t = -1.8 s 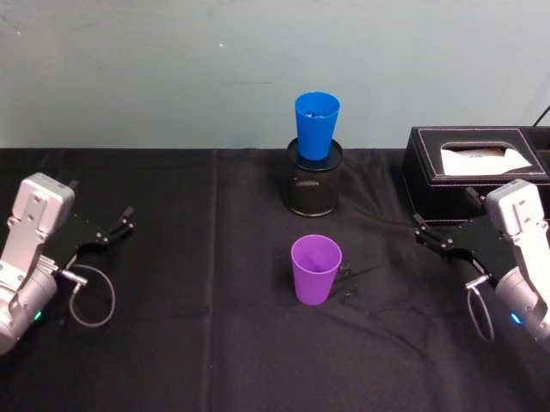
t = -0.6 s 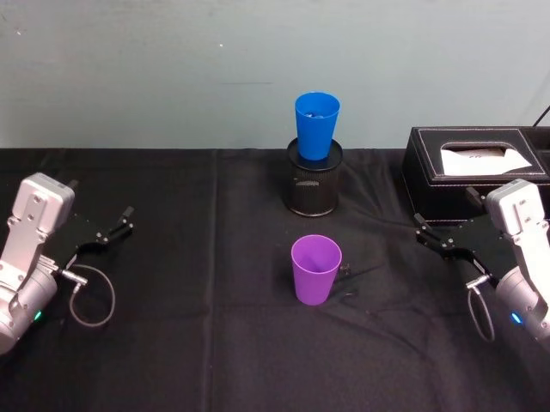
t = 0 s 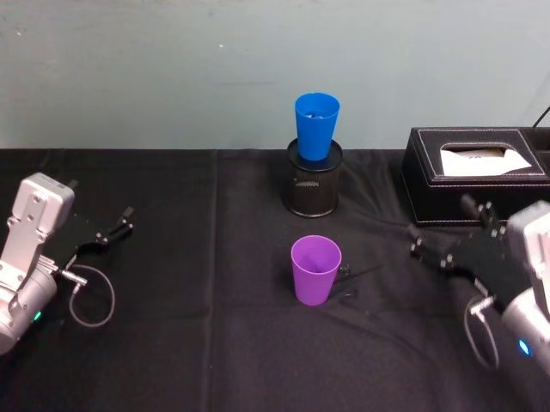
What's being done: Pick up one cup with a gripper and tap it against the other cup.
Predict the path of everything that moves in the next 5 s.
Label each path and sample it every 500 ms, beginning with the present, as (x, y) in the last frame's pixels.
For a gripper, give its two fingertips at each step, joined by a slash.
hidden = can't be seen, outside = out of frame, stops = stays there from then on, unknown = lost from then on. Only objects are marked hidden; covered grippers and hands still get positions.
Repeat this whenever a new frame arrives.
purple plastic cup: (315, 270) (315, 270) (315, 270) (315, 270) (315, 270) (314, 269) (315, 256) (321, 217) (326, 203) stops
robot's right gripper: (411, 232)/(462, 203) (357, 293)/(402, 257) (315, 281)/(356, 248) (293, 276)/(333, 243) (289, 271)/(329, 239) (292, 268)/(325, 242) (292, 255)/(321, 231) (298, 208)/(330, 184) (302, 199)/(333, 174) stops

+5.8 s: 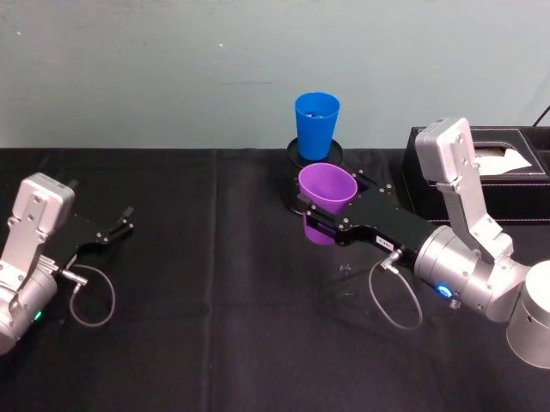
purple plastic cup: (326, 203) (326, 203) (326, 203) (326, 203) (327, 185) (326, 158) (318, 155) (320, 150) (322, 144) (322, 137) (320, 134)
robot's right gripper: (302, 200)/(333, 175) (302, 200)/(333, 175) (302, 200)/(333, 174) (302, 200)/(333, 174) (304, 181)/(336, 156) (304, 150)/(334, 132) (296, 148)/(325, 131) (299, 144)/(328, 124) (302, 136)/(331, 118) (300, 130)/(330, 112) (300, 126)/(329, 109)

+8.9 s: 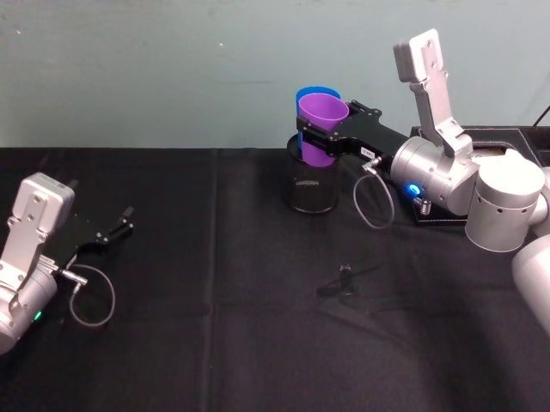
purple plastic cup: (321, 129) (321, 129) (321, 129) (321, 129) (318, 137) (311, 157) (314, 200) (319, 250) (320, 264) (320, 268) (320, 270)
robot's right gripper: (301, 122)/(330, 105) (301, 122)/(330, 105) (301, 122)/(330, 105) (301, 122)/(330, 105) (301, 122)/(330, 105) (290, 145)/(320, 126) (290, 206)/(320, 183) (297, 248)/(328, 225) (298, 262)/(329, 241) (297, 264)/(329, 242) (295, 255)/(339, 225)

